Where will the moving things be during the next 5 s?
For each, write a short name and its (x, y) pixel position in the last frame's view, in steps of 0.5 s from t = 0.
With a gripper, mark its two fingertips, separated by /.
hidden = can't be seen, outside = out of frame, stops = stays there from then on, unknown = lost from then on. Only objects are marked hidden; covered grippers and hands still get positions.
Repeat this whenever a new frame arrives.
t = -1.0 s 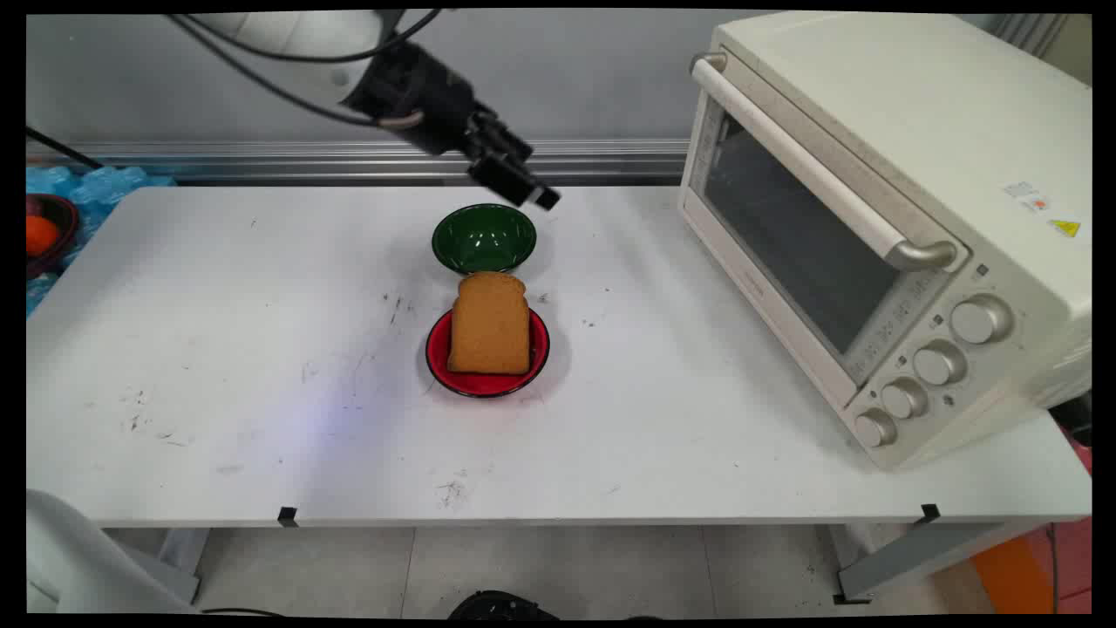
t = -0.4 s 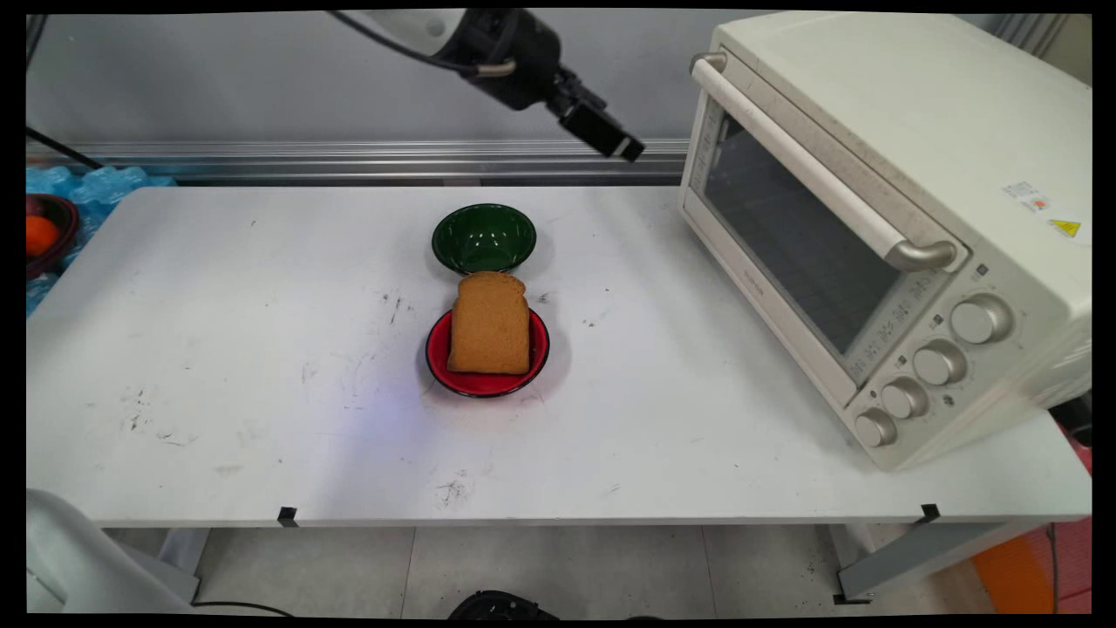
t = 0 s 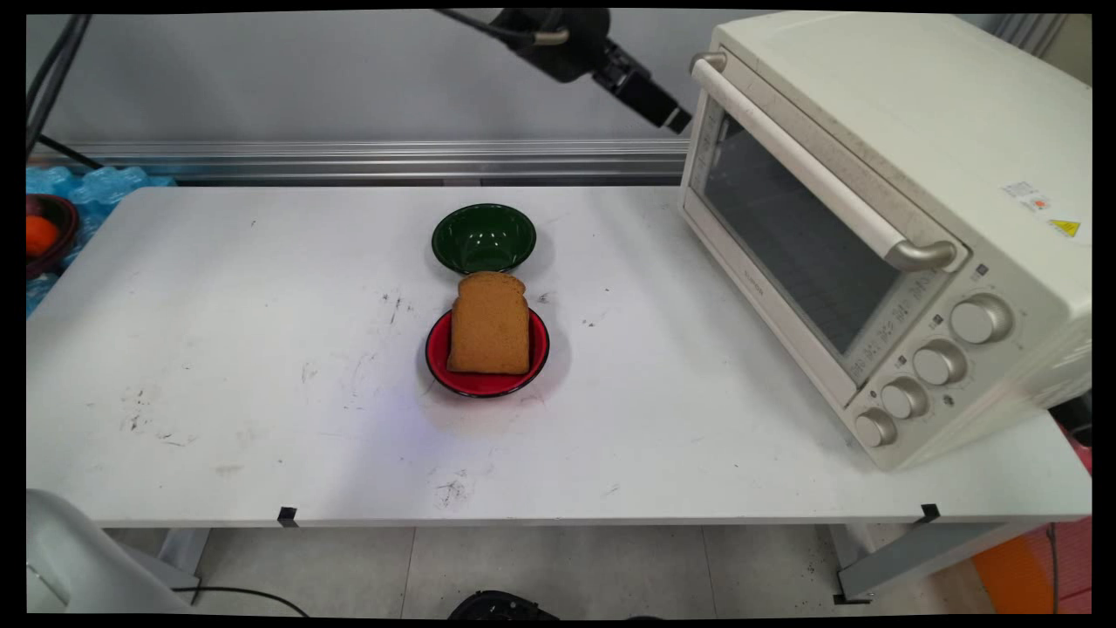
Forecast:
toaster oven glass door with handle: (795, 220) (795, 220) (795, 220) (795, 220) (795, 220) (795, 220) (790, 222) (778, 229) (763, 240) (747, 250) (730, 263)
black robot gripper: (685, 127)/(682, 119) (733, 95)/(729, 83) (771, 85)/(769, 71) (776, 85)/(781, 74) (772, 93)/(781, 81) (769, 107)/(780, 95) (760, 117)/(770, 106) (741, 131)/(750, 120) (709, 158)/(719, 147) (679, 185)/(689, 174) (660, 211)/(670, 200)

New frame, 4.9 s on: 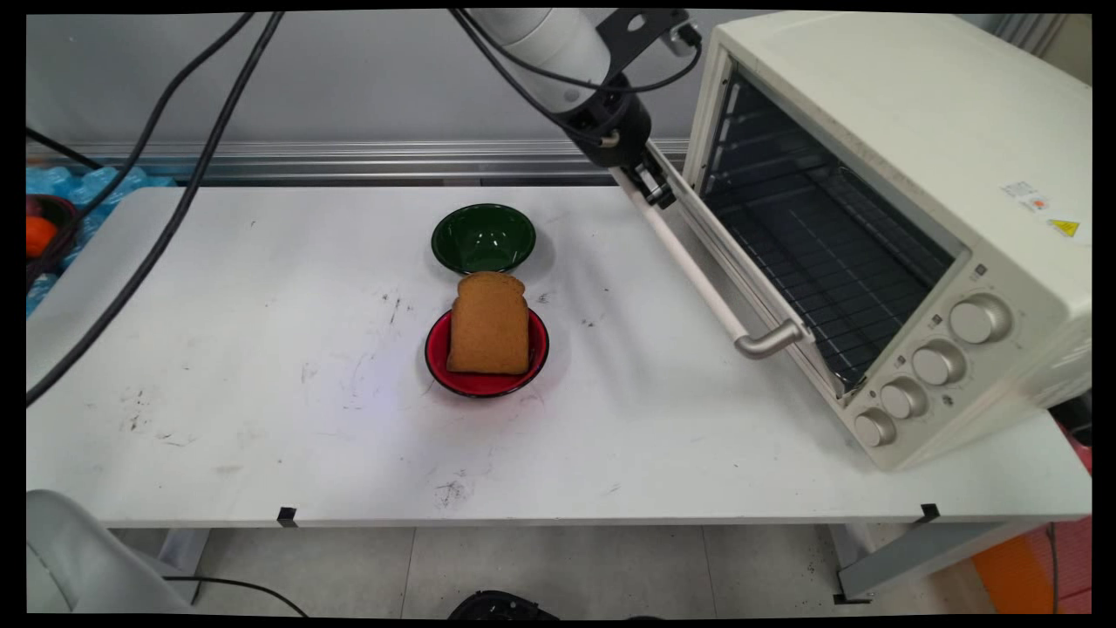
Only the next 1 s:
toaster oven glass door with handle: (732, 262) (718, 273) (703, 285)
black robot gripper: (663, 208)/(673, 197) (641, 230)/(654, 222) (622, 250)/(635, 241)

